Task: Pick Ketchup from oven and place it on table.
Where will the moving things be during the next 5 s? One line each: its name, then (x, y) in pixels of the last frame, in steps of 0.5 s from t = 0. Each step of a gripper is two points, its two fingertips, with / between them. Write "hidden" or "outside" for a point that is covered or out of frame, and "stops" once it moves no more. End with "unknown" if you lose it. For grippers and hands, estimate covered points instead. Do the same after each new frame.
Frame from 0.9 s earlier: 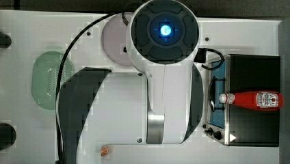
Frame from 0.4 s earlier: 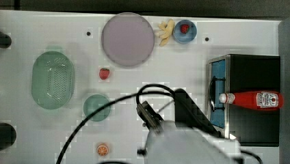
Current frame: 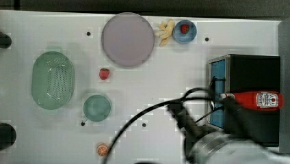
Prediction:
red ketchup bottle: (253, 100) (253, 100) (253, 100) (253, 100) (252, 101) (253, 95) (254, 85) (255, 76) (187, 55) hidden hidden
gripper: (195, 147)/(175, 114) (239, 127)/(232, 97) (257, 117)/(255, 90) (264, 115)/(266, 91) (258, 116)/(260, 94) (256, 112)/(258, 95) (265, 106)/(266, 89) (267, 94)/(264, 73) (201, 63)/(187, 40) (140, 84)/(126, 69) (146, 103)/(138, 91)

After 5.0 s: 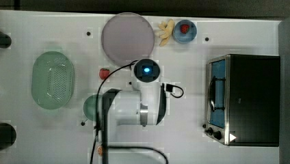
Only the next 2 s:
gripper: (148, 102)/(139, 90) (157, 101)/(148, 88) (155, 101)/(144, 85) (161, 87)/(145, 63) (171, 106)/(149, 73)

